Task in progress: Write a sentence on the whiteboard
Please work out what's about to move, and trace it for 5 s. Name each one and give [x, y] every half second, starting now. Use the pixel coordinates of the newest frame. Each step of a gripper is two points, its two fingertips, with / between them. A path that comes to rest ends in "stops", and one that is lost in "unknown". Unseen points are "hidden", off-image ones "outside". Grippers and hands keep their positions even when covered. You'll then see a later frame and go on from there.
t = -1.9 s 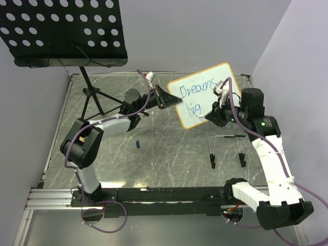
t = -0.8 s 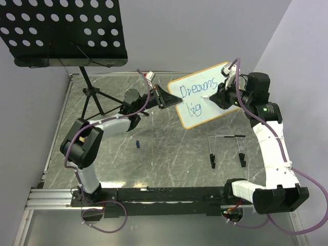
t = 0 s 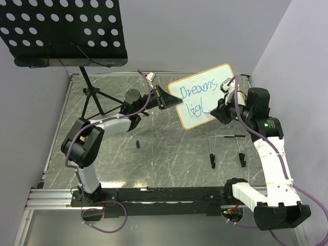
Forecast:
white marker pen: [213, 112] [212, 105] [216, 106] [218, 105] [220, 102] [222, 98] [221, 99] [222, 104] [227, 101] [229, 99] [231, 98]
robot's right gripper: [211, 112]/[212, 111] [211, 104]/[212, 103] [214, 106]/[215, 105] [217, 108]/[218, 107] [216, 102]/[217, 101] [221, 96]/[222, 95] [219, 96]/[221, 96] [220, 108]/[222, 107] [226, 95]/[227, 95] [228, 96]/[229, 95] [229, 97]/[230, 96]

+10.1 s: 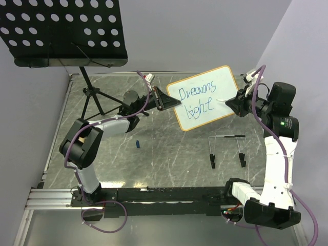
white marker pen: [228, 102] [228, 101] [229, 99] [228, 104] [228, 107] [229, 97] [230, 97] [230, 99] [228, 101] [232, 97] [235, 96]
robot's right gripper: [227, 101]/[228, 100] [228, 101]/[229, 100] [227, 99]/[228, 98] [227, 106]/[228, 105] [226, 107]/[228, 106] [227, 97]/[228, 97] [230, 94]/[231, 94] [229, 100]/[230, 100] [226, 101]/[227, 101] [230, 96]/[231, 95] [234, 95]/[235, 95]

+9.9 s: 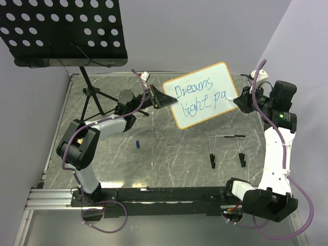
white marker pen: [236, 100] [238, 91] [237, 91] [237, 90] [237, 89] [237, 94] [240, 90] [240, 88] [239, 93] [237, 98] [238, 94]
robot's right gripper: [235, 100]/[236, 99] [236, 90]/[237, 90] [236, 91]/[237, 90] [236, 90]/[238, 89] [236, 89]/[237, 88] [235, 96]/[236, 95] [240, 88]/[241, 87] [238, 85]/[240, 85] [237, 92]/[238, 92] [235, 98]/[236, 97] [236, 92]/[237, 92]

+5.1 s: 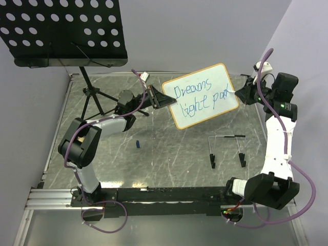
yellow-framed whiteboard: [200, 96] [200, 96] [200, 96] [200, 96] [200, 96] [200, 96] [200, 96] [200, 97] [199, 98] [198, 99] [196, 101]
white marker pen: [238, 93] [239, 95] [240, 94] [242, 93] [241, 93] [240, 94] [243, 97] [240, 101] [239, 95] [236, 97] [235, 99]
robot's left gripper: [176, 100]/[176, 100] [176, 100]/[176, 100] [176, 100]/[176, 100] [176, 100]/[176, 100] [176, 100]/[176, 100] [176, 100]/[176, 100] [176, 100]/[176, 100] [176, 100]/[176, 100] [175, 102]/[175, 102] [173, 103]/[173, 103] [171, 106]/[171, 106]
robot's right gripper: [236, 92]/[238, 92] [237, 95]/[238, 95] [240, 96]/[241, 96] [240, 92]/[242, 92] [240, 91]/[242, 91] [238, 93]/[240, 92] [243, 96]/[244, 96] [238, 101]/[239, 100] [238, 94]/[239, 93] [235, 97]/[236, 96] [234, 98]/[235, 97]

